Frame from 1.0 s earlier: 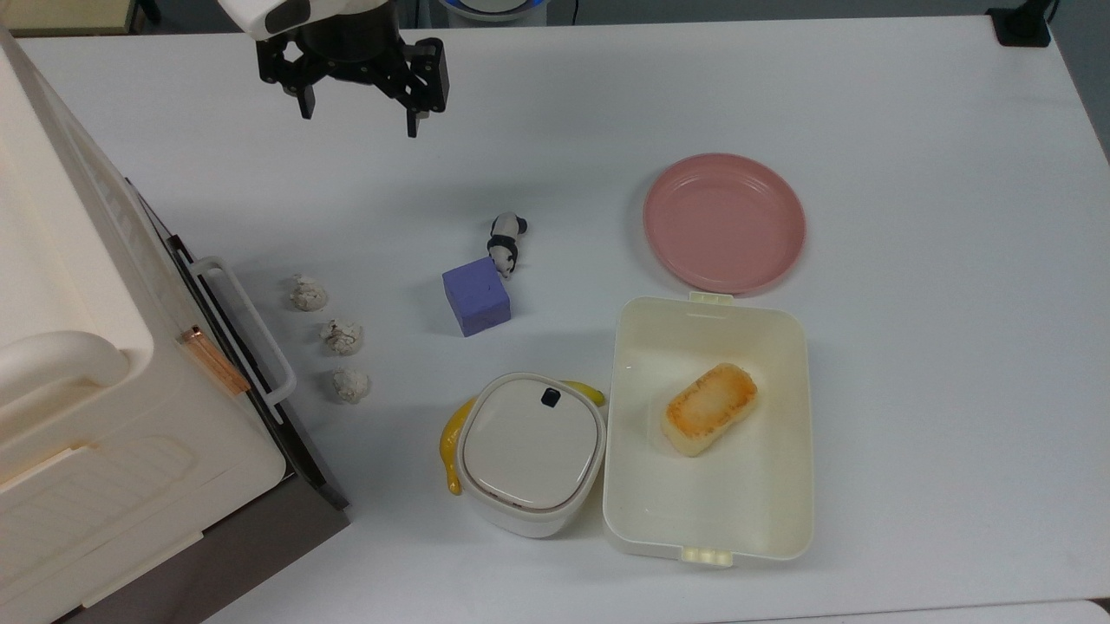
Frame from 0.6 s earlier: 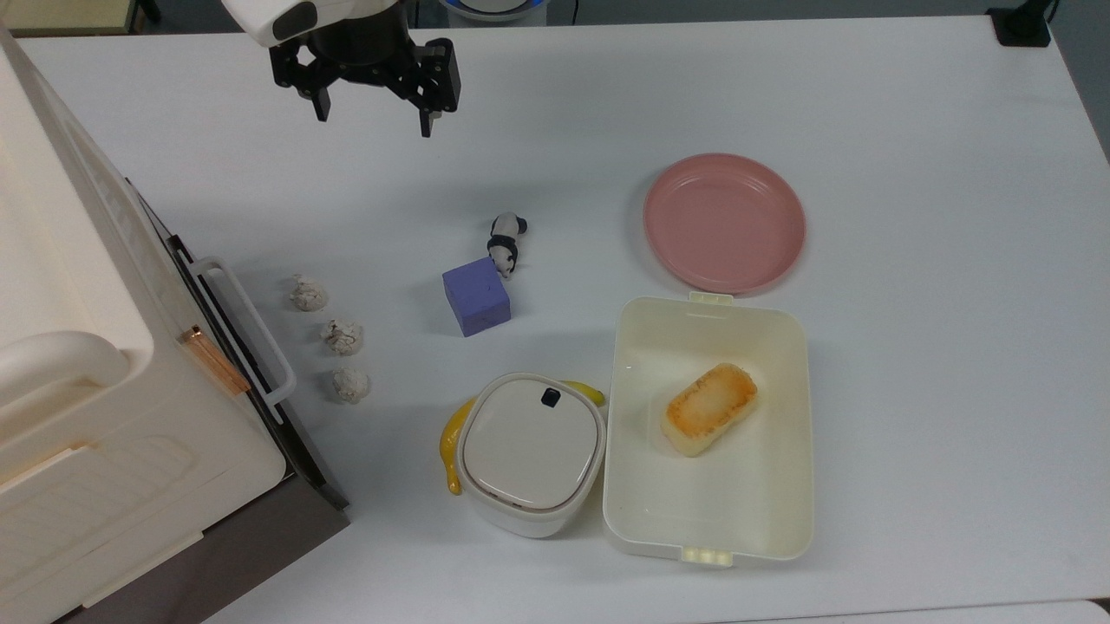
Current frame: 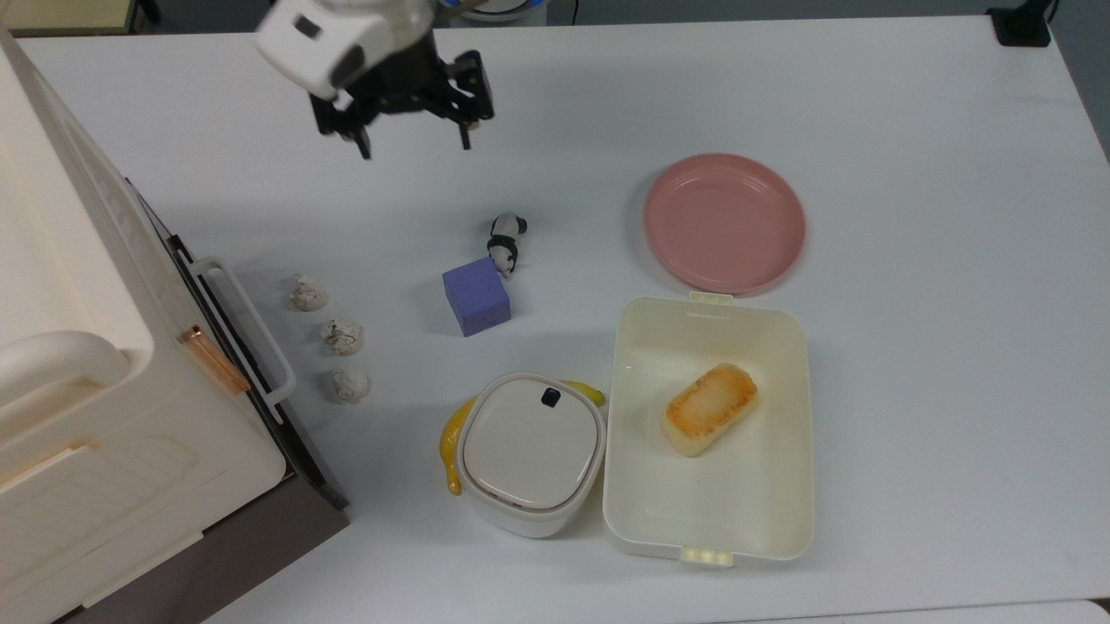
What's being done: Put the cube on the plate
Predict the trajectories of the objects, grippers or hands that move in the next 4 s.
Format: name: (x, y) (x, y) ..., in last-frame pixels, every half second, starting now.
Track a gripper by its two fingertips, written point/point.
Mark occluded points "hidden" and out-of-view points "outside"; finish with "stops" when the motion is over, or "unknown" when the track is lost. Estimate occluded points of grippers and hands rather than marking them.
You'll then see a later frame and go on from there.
purple cube: (477, 296) (477, 296) (477, 296) (477, 296) (507, 269) (634, 231) (739, 198) (751, 198) (751, 198)
gripper: (371, 148)/(462, 141) (420, 241)/(501, 223) (438, 281)/(513, 262) (450, 290)/(503, 275) (465, 268)/(508, 258) (605, 221)/(649, 213) (717, 185)/(773, 178) (685, 157)/(761, 156) (452, 91)/(544, 107)

